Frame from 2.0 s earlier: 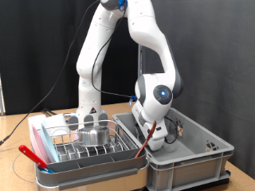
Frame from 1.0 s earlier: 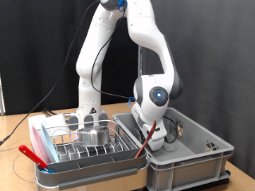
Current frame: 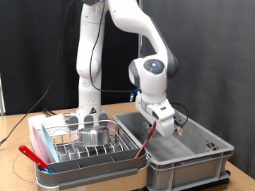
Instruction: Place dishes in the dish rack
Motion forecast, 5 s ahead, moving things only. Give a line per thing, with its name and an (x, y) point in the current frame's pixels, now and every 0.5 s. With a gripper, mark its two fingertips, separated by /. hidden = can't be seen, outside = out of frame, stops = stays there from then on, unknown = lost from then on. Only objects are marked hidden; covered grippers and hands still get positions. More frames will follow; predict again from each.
clear wine glass: (162, 128) (160, 124) (162, 121) (166, 114) (171, 104) (172, 95) (170, 90) (176, 81) (173, 76) (165, 94) (161, 98)
gripper: (148, 135)/(147, 133) (154, 128)/(153, 126) (156, 126)/(154, 125) (163, 123)/(160, 122) (173, 114)/(170, 115) (177, 108)/(175, 109) (181, 99)/(179, 101) (184, 92)/(182, 94) (189, 82)/(188, 84) (184, 82)/(183, 84) (177, 98)/(176, 99)

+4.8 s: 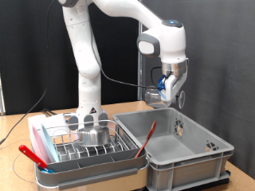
clear wine glass: (162, 97) (159, 99) (160, 109) (163, 122) (163, 134) (161, 144) stops
gripper: (180, 94)/(179, 95) (175, 103)/(174, 104) (171, 105)/(170, 106) (171, 116)/(170, 118) (176, 131)/(174, 132) (170, 142)/(168, 143) (170, 149)/(168, 150) (180, 144)/(169, 151) (189, 130)/(174, 139) (191, 125)/(170, 131) (191, 124)/(170, 129)

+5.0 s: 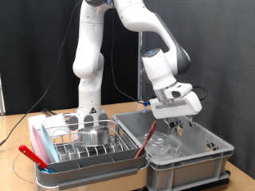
clear wine glass: (161, 145) (161, 145) (161, 145) (161, 145) (161, 145) (160, 144) (158, 142) (159, 143) (160, 144) (165, 138) (172, 126)
gripper: (191, 124)/(170, 129) (190, 125)/(173, 127) (177, 134)/(169, 130) (174, 138)/(171, 130) (169, 143)/(171, 134) (169, 147)/(172, 137) (168, 154)/(171, 144) (170, 153)/(172, 147) (171, 150)/(171, 149) (173, 147)/(173, 145) (178, 139)/(178, 137)

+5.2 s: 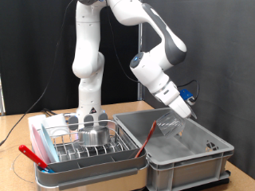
clear wine glass: (175, 121) (182, 111) (184, 89) (180, 84) (175, 79) (166, 77) (158, 74) (148, 73) (145, 73) (134, 75) (120, 77)
gripper: (184, 131)/(183, 130) (187, 116)/(186, 115) (194, 95)/(192, 95) (187, 72)/(184, 72) (186, 74)/(184, 73) (174, 65)/(171, 65) (167, 63)/(165, 63) (154, 61)/(151, 61) (145, 60)/(142, 60) (144, 61)/(142, 61) (134, 64)/(131, 64)

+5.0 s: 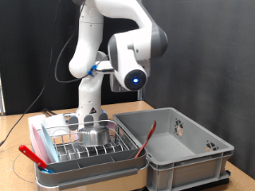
clear wine glass: (120, 77) (104, 76) (98, 81) (92, 83) (89, 90) (88, 99) (88, 106) (88, 112) (88, 115) (87, 117) (87, 120)
gripper: (134, 64)/(131, 64) (114, 62)/(112, 62) (102, 65)/(100, 65) (96, 69)/(93, 69) (92, 72)/(89, 72) (90, 78)/(87, 78) (88, 85)/(86, 84) (88, 89)/(85, 89) (88, 92)/(85, 91) (88, 97)/(85, 96) (93, 100)/(79, 98)

